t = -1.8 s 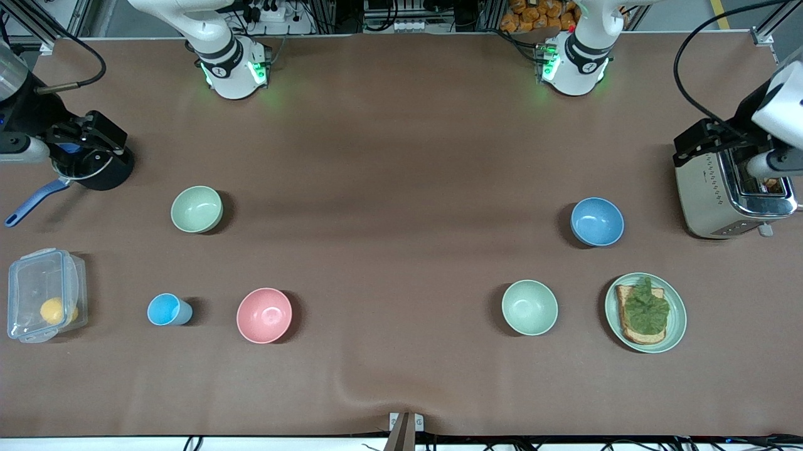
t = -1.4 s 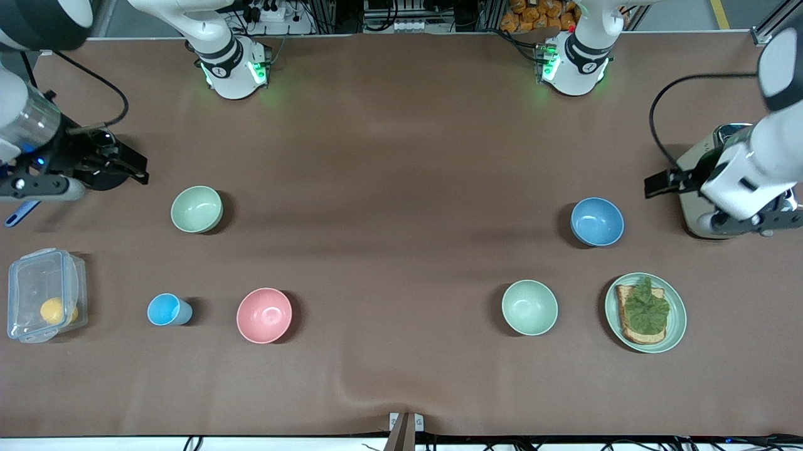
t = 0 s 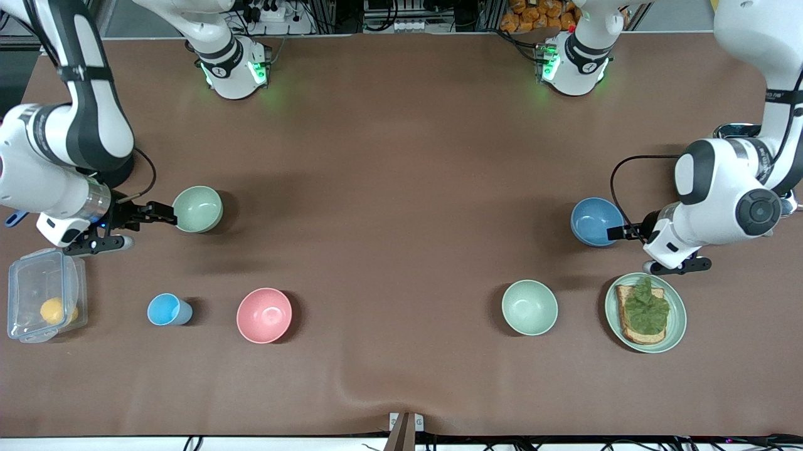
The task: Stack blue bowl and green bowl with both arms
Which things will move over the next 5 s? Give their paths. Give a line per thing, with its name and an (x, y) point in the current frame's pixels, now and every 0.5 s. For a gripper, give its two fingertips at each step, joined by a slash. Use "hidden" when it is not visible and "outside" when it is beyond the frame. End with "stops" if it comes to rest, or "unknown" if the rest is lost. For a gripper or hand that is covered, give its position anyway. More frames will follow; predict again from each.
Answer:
green bowl: (197, 209) (197, 209) (197, 209) (197, 210) (198, 212) (201, 212) (214, 215) (258, 213) (311, 208) (361, 199) (389, 200)
blue bowl: (597, 222) (597, 222) (597, 222) (597, 222) (597, 222) (596, 226) (596, 235) (608, 243) (598, 245) (580, 247) (586, 247)
robot's left gripper: (611, 236)/(646, 232) (603, 238)/(636, 234) (608, 235)/(641, 231) (605, 230)/(635, 226) (609, 228)/(627, 226) (617, 226)/(619, 226) (619, 231)/(621, 231) (635, 240)/(637, 240) (623, 244)/(625, 244) (604, 243)/(607, 243) (609, 242)/(611, 242)
robot's right gripper: (139, 227)/(174, 221) (140, 235)/(172, 226) (157, 231)/(180, 222) (165, 228)/(180, 221) (172, 224)/(180, 221) (179, 222)/(180, 222) (184, 224)/(185, 224) (233, 218)/(234, 218) (286, 207)/(287, 207) (337, 196)/(338, 196) (367, 197)/(368, 197)

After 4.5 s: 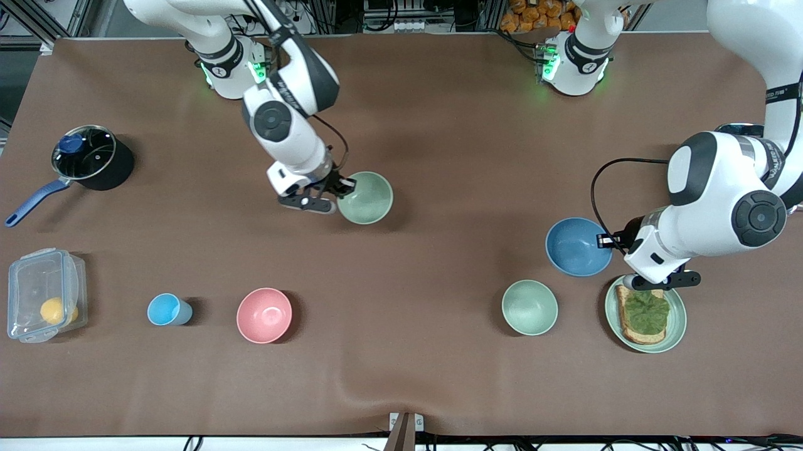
green bowl: (365, 198) (390, 200) (403, 201) stops
blue bowl: (578, 247) (587, 247) (576, 246) (537, 239) (494, 229) (454, 217) (420, 202) (406, 199) stops
robot's left gripper: (604, 244)/(607, 243) (610, 242)/(612, 242) (607, 242)/(609, 242) (568, 234)/(570, 233) (525, 227)/(527, 226) (477, 212)/(479, 212) (444, 196)/(446, 196) (428, 194)/(429, 193) stops
robot's right gripper: (341, 195)/(342, 196) (368, 196)/(369, 197) (382, 195)/(383, 196) (381, 199)/(387, 200) (367, 194)/(393, 205) (347, 199)/(373, 217) (343, 198)/(363, 223) (346, 203)/(359, 230) (359, 209)/(367, 238) (371, 206)/(380, 234) (375, 206)/(383, 234)

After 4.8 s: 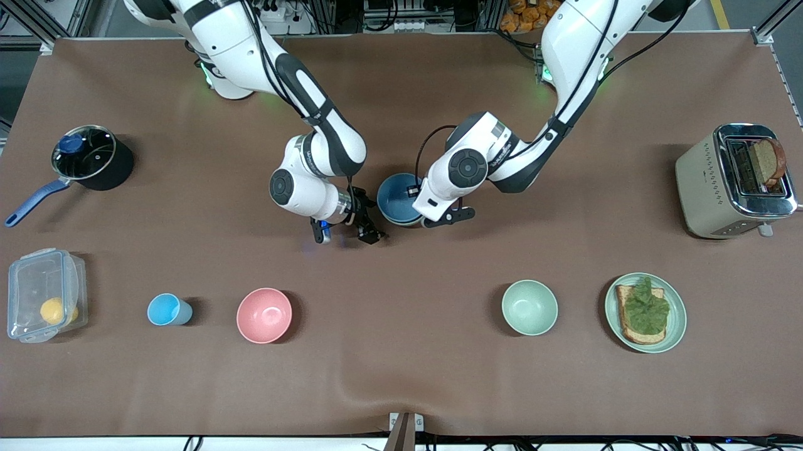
robot's left gripper: (424, 191)/(426, 191) (420, 195)/(433, 192) (411, 200)/(443, 193) (464, 209)/(500, 197) (561, 223)/(599, 205) (617, 207)/(658, 195) (638, 190)/(682, 179) (695, 160)/(746, 157) (712, 149)/(765, 149) (714, 148)/(767, 148) (721, 143)/(774, 143)
robot's right gripper: (374, 206)/(382, 234) (376, 206)/(383, 234) (376, 207)/(384, 235) (351, 205)/(365, 232) (281, 196)/(300, 224) (231, 194)/(252, 223) (172, 195)/(195, 222) (104, 181)/(136, 198) (63, 168)/(102, 177) stops

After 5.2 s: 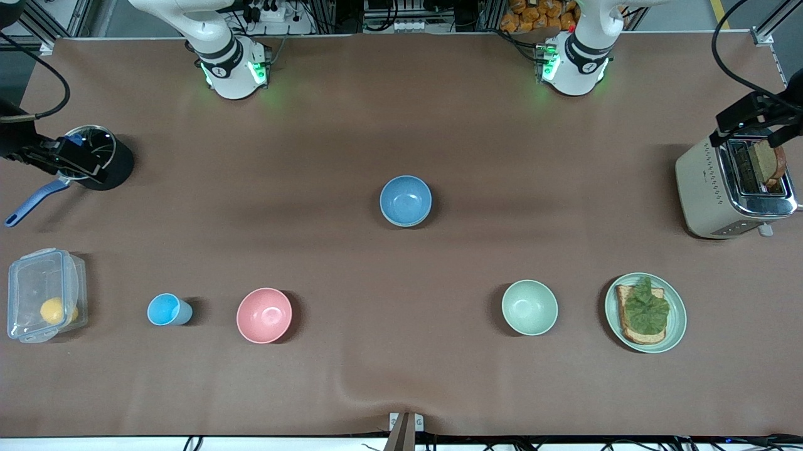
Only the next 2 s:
robot's left gripper: (713, 143)/(767, 143) (674, 145)/(730, 146) stops

